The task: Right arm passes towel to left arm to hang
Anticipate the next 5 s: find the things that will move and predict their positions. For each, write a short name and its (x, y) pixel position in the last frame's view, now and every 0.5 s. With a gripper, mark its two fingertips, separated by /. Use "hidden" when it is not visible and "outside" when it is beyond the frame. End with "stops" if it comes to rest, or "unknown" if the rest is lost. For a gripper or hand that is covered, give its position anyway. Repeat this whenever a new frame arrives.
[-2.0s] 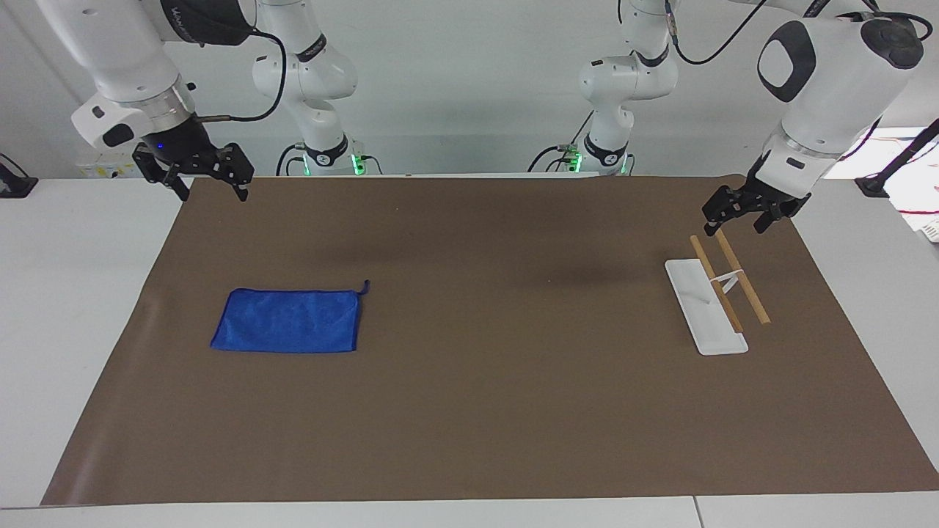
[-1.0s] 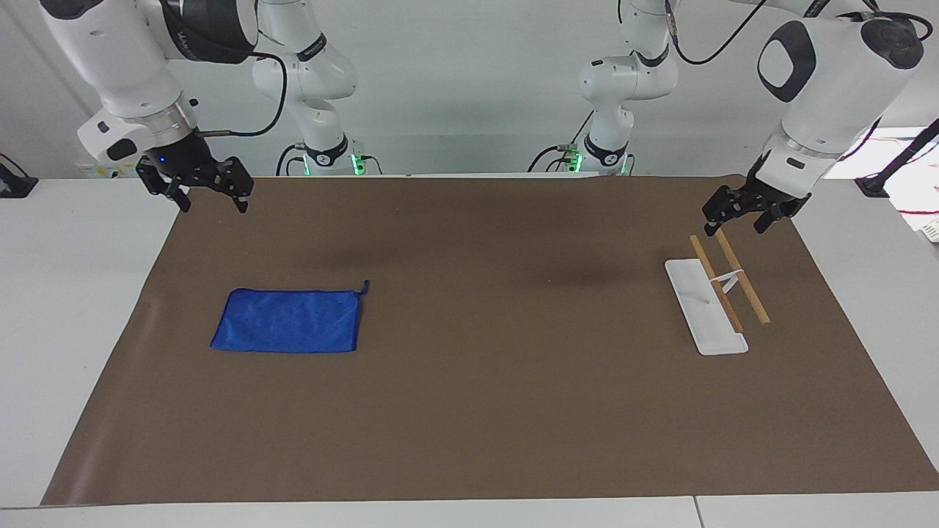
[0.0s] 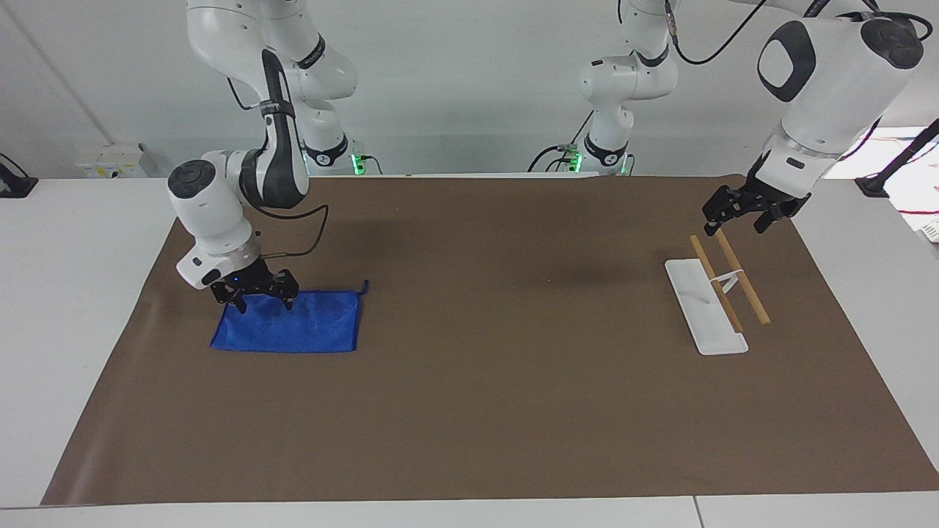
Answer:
blue towel: (289, 320) (289, 320) (289, 320) (288, 320) (290, 320) (314, 320) (352, 312) (433, 312) (503, 298) (538, 285) (562, 267)
robot's left gripper: (712, 231)/(758, 228) (712, 231)/(758, 228) (712, 231)/(758, 228) (712, 231)/(758, 228) (712, 231)/(758, 228) (712, 231)/(758, 228) (712, 231)/(758, 228) (712, 231)/(758, 228) (710, 231)/(756, 228) (691, 245)/(728, 232) (631, 288)/(634, 257)
robot's right gripper: (245, 311)/(288, 308) (258, 308)/(298, 305) (254, 306)/(293, 304) (255, 309)/(284, 308) (271, 310)/(274, 310) (274, 303)/(277, 303) (328, 281)/(331, 282) (415, 288)/(417, 289) (494, 273)/(494, 274) (531, 257)/(531, 258) (554, 241)/(554, 242)

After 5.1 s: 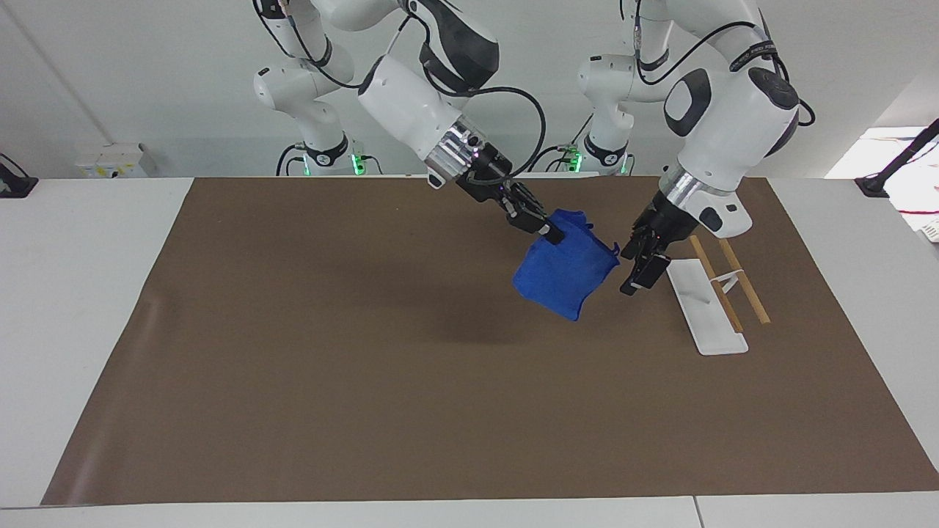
blue towel: (565, 265) (559, 269) (559, 270) (557, 271) (562, 272) (597, 284) (616, 270) (635, 257) (683, 266) (720, 273) (732, 274)
robot's left gripper: (628, 290)/(628, 258) (615, 289)/(603, 251) (598, 287)/(581, 250) (588, 292)/(582, 282) (590, 287)/(589, 286) (604, 281)/(604, 280) (640, 250)/(640, 249) (663, 237)/(663, 236) (727, 252)/(728, 251) (756, 256)/(757, 255) (777, 259)/(779, 259)
robot's right gripper: (556, 239)/(556, 241) (554, 243)/(554, 244) (554, 244)/(554, 245) (554, 244)/(554, 246) (552, 245)/(553, 246) (522, 255)/(530, 267) (412, 298)/(443, 306) (298, 299)/(344, 304) (200, 230)/(249, 233) (161, 183)/(215, 187) (184, 197)/(239, 198)

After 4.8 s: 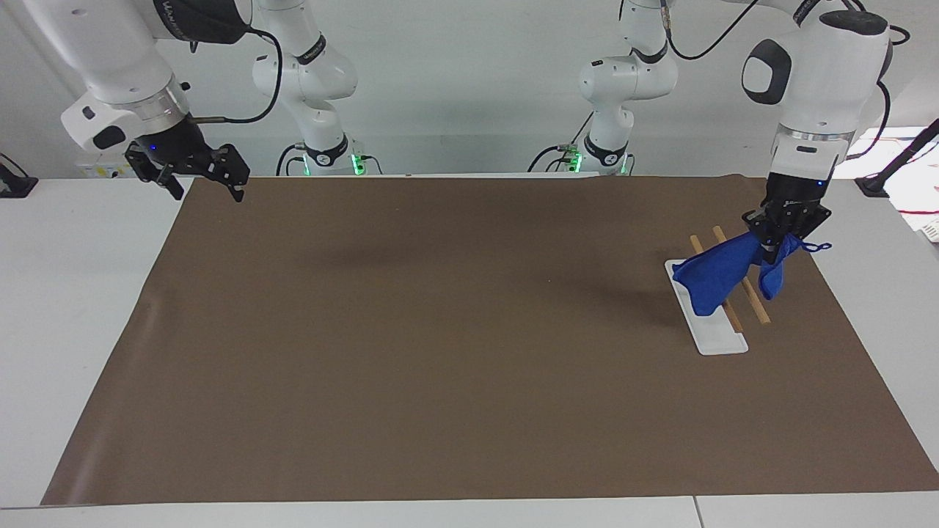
blue towel: (729, 273) (736, 276) (731, 289) (717, 291) (741, 295) (741, 292) (736, 285) (732, 287) (726, 291) stops
robot's left gripper: (771, 260)/(773, 260) (779, 263)/(781, 263) (759, 274)/(760, 274) (750, 278)/(751, 279) (766, 279)/(767, 280) (775, 267)/(776, 267) (770, 258)/(771, 259) (774, 259)/(775, 260) (762, 252)/(792, 265) (747, 249)/(798, 260) (727, 256)/(776, 259)

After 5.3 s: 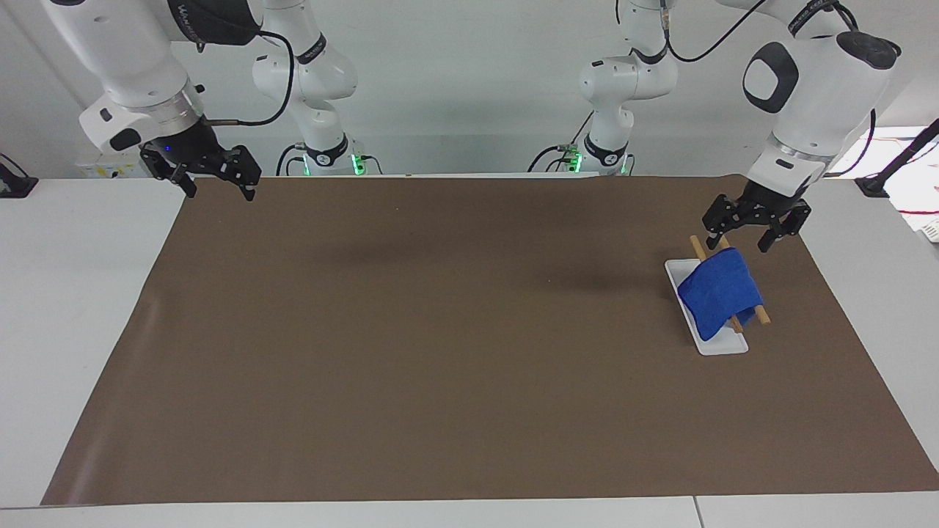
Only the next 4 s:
robot's left gripper: (713, 244)/(761, 246) (700, 220)/(748, 218) (706, 206)/(754, 204) stops

